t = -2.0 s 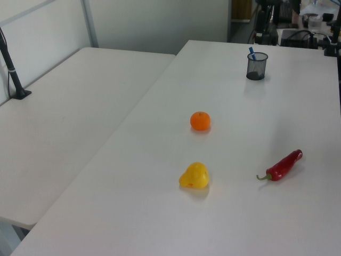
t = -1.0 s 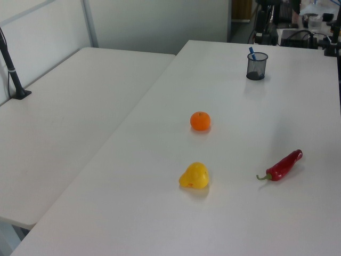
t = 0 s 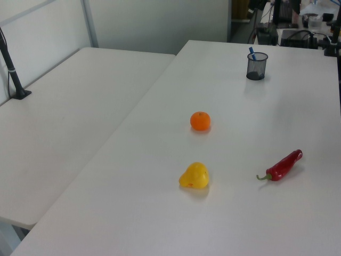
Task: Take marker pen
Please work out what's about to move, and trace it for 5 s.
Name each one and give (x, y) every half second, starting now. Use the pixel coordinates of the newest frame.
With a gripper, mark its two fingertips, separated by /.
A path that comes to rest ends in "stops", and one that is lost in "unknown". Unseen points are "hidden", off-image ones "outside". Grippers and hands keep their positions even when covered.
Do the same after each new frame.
blue and white marker pen: (255, 62) (255, 62) (255, 62) (255, 62) (255, 62) (255, 62) (255, 62) (256, 55) (257, 36) (257, 24) (253, 33)
gripper: (259, 10)/(249, 18) (264, 11)/(251, 19) (264, 22)/(252, 28) (257, 33)/(246, 39) (254, 44)/(244, 50) (252, 49)/(243, 54) (249, 52)/(246, 53) (249, 48)/(247, 49) (252, 21)/(249, 22) (251, 5)/(248, 6) (243, 18)/(240, 19)

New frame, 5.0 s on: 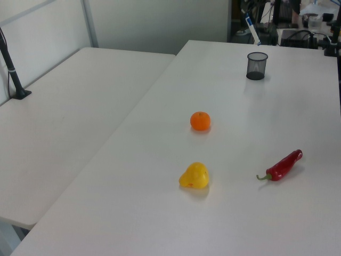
blue and white marker pen: (253, 31) (254, 56) (249, 86) (246, 118) (238, 137) (235, 143) (233, 146) stops
gripper: (244, 16)/(241, 17) (239, 44)/(237, 45) (231, 77)/(230, 79) (227, 111)/(226, 113) (218, 131)/(217, 134) (216, 137)/(215, 139) (217, 136)/(215, 142) (218, 125)/(212, 138) (235, 91)/(228, 102) (268, 52)/(259, 60) (272, 42)/(265, 49)

